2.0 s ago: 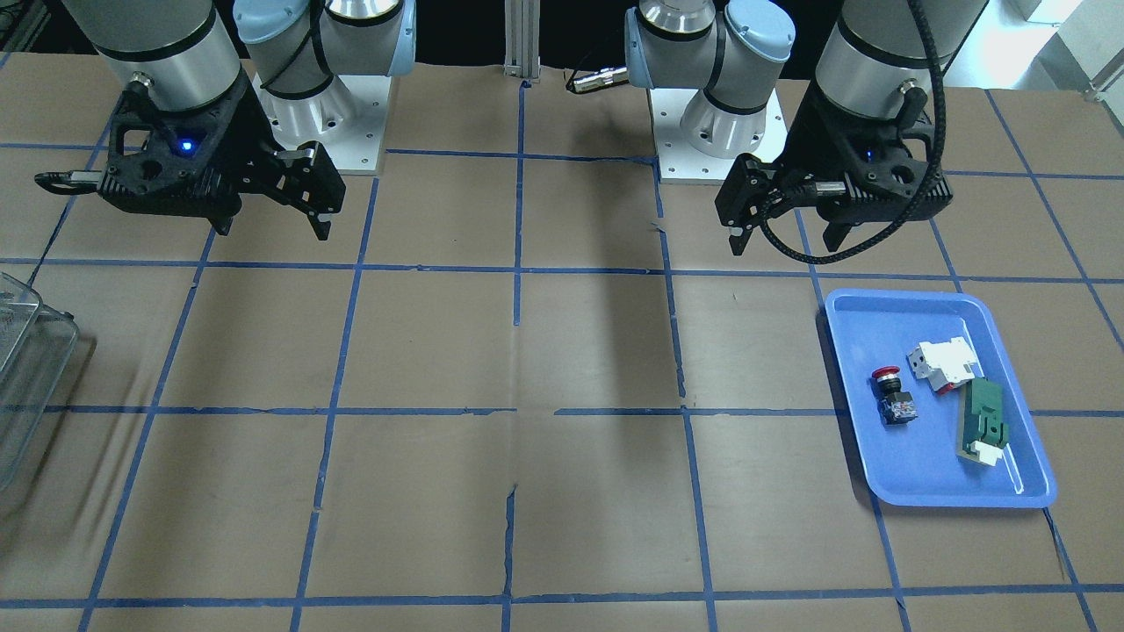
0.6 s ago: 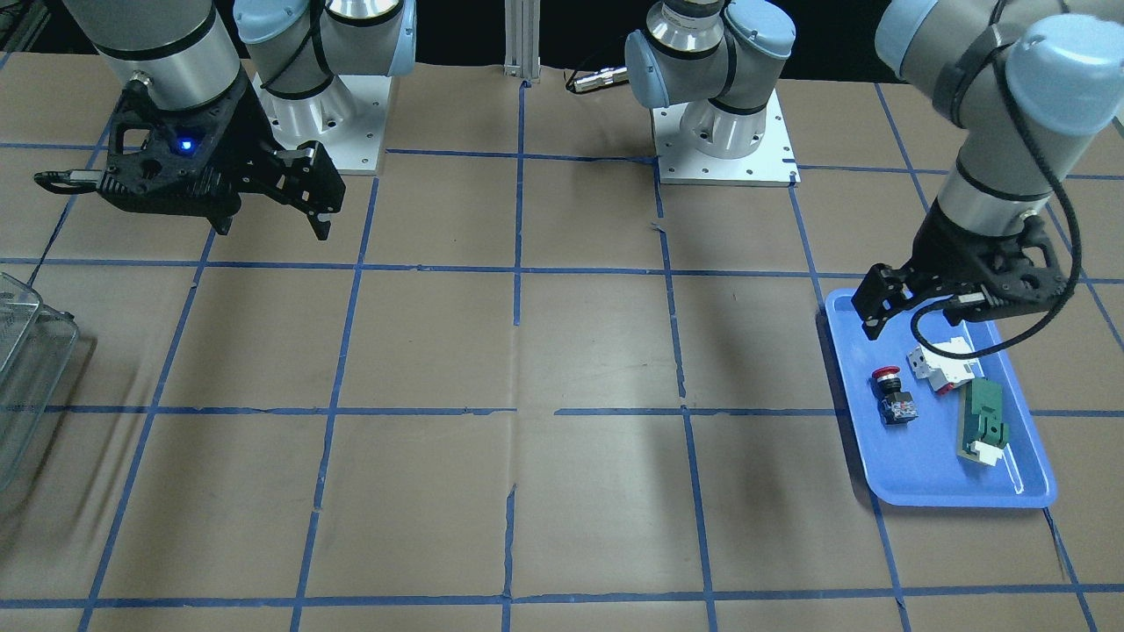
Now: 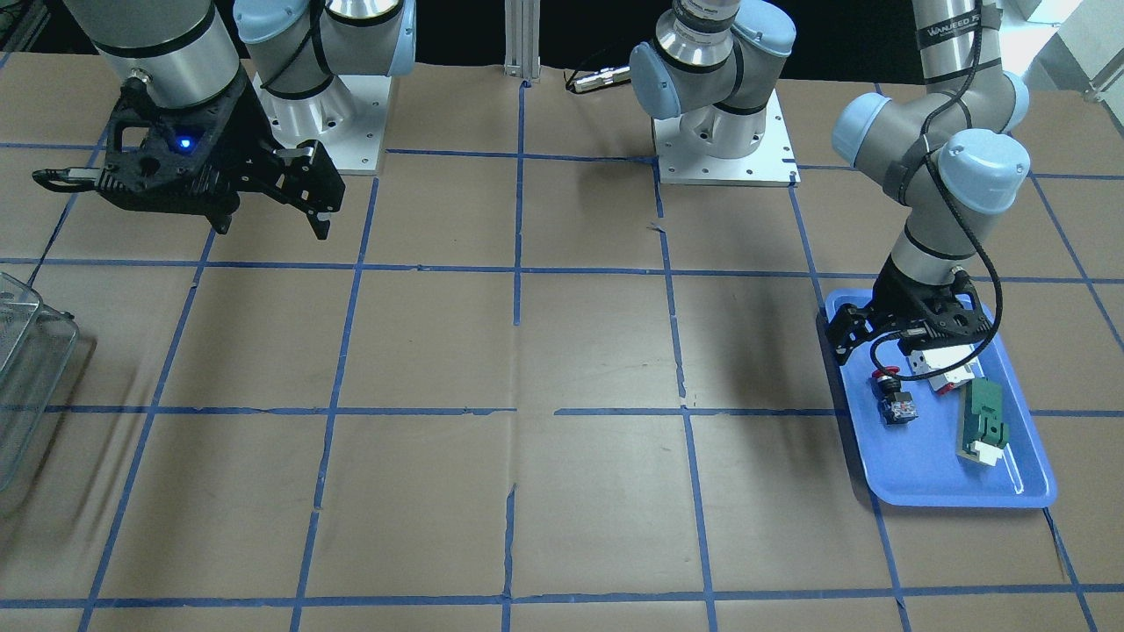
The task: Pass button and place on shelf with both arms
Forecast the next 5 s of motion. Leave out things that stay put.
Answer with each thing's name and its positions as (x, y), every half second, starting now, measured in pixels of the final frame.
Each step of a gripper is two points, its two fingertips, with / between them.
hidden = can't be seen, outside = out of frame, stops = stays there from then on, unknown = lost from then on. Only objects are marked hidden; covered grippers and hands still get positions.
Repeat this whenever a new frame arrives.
red-capped black push button: (894, 395) (894, 395) (894, 395) (894, 395) (894, 395) (896, 395) (902, 397) (917, 419) (897, 434) (834, 438) (735, 411)
robot's left gripper: (900, 353)/(841, 362) (924, 373)/(866, 381) (924, 378)/(867, 386) (909, 376)/(854, 381) (905, 382)/(857, 386) (895, 385)/(863, 388) (897, 386)/(872, 388) (921, 399)/(894, 401) (911, 440)/(880, 433) (858, 440)/(830, 421) (770, 442)/(750, 417)
robot's right gripper: (321, 233)/(229, 228) (321, 233)/(230, 227) (322, 233)/(230, 227) (323, 234)/(232, 228) (330, 237)/(239, 232) (330, 235)/(240, 231) (330, 235)/(239, 230) (333, 234)/(242, 230) (330, 232)/(239, 229) (323, 212)/(225, 214) (339, 194)/(241, 214)

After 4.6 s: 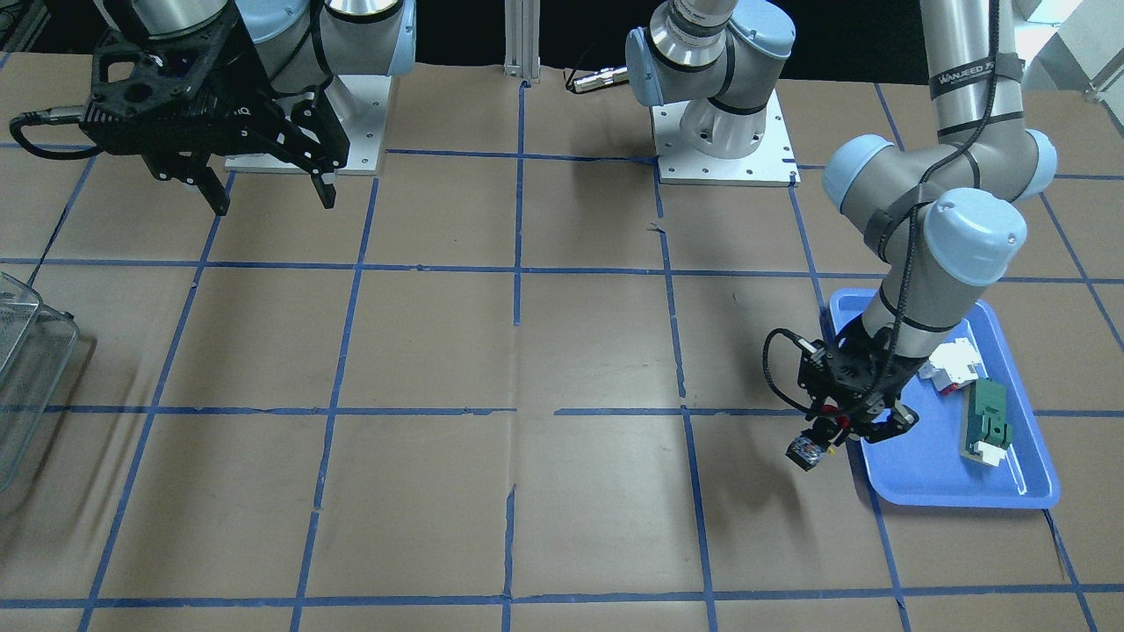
red-capped black push button: (817, 439) (702, 401) (588, 363) (483, 326) (468, 305) (453, 286) stops
robot's left gripper: (837, 440)/(812, 419) (733, 440)/(715, 415) (588, 404)/(578, 376) (494, 342)/(488, 312) (472, 312)/(468, 282) stops
robot's right gripper: (327, 203)/(228, 209) (349, 192)/(253, 221) (360, 195)/(279, 250) (376, 243)/(315, 308) (382, 251)/(343, 323) (399, 243)/(379, 315) (422, 235)/(403, 307) (440, 253)/(420, 327) (451, 280)/(432, 354) (459, 283)/(444, 342) (452, 282)/(441, 323)

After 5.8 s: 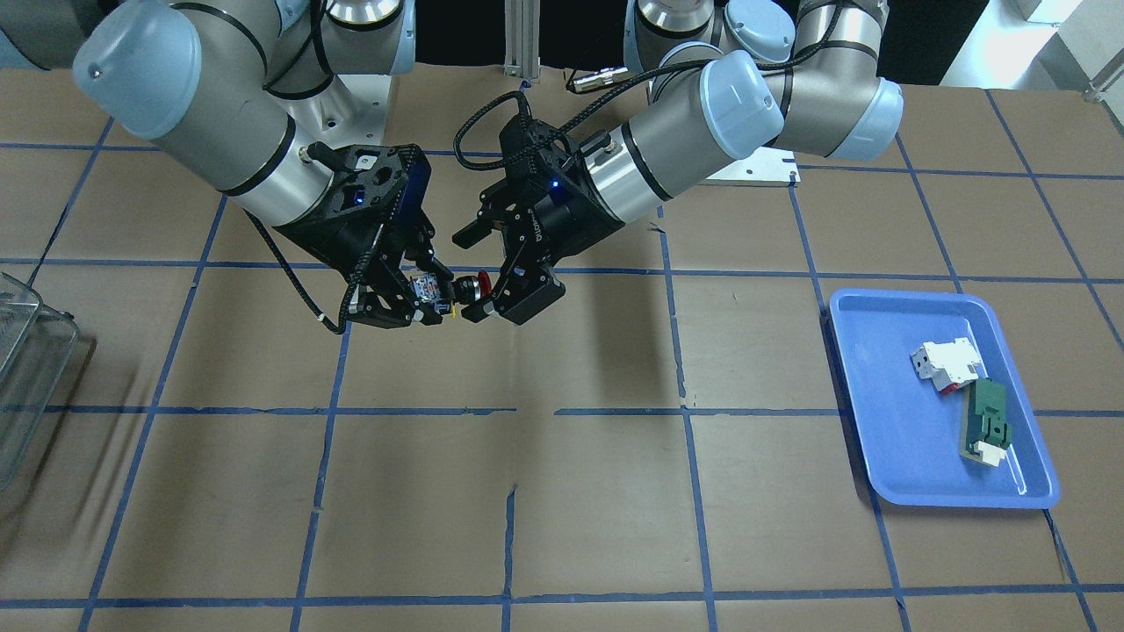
red-capped black push button: (448, 290) (298, 294) (149, 299) (14, 304) hidden hidden hidden hidden hidden hidden hidden
robot's left gripper: (467, 315)/(458, 246) (562, 368)/(531, 301) (708, 396)/(649, 338) (803, 365)/(726, 310) (823, 344)/(739, 315) (878, 333)/(802, 334) (896, 311)/(818, 317) (843, 281)/(757, 287) (838, 258)/(751, 263) (835, 247)/(747, 252) (830, 241)/(744, 246)
robot's right gripper: (446, 283)/(436, 321) (368, 301)/(353, 339) (194, 318)/(168, 356) outside outside outside outside (38, 172)/outside (322, 162)/(226, 201) (338, 233)/(239, 243) (324, 256)/(224, 260)

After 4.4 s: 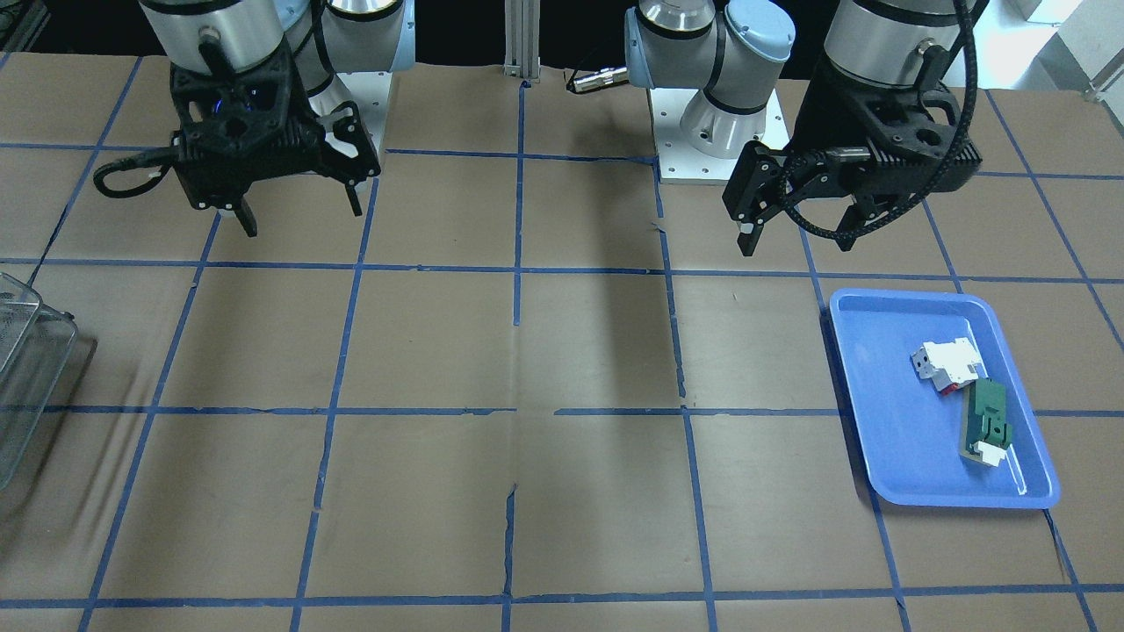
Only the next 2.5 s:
robot's left gripper: (836, 248)/(748, 253) (833, 244)/(746, 249) (815, 241)/(730, 244) (807, 243)/(724, 243) stops
robot's right gripper: (354, 208)/(257, 227) (326, 255)/(226, 259) (316, 255)/(217, 259) (312, 234)/(214, 239) stops

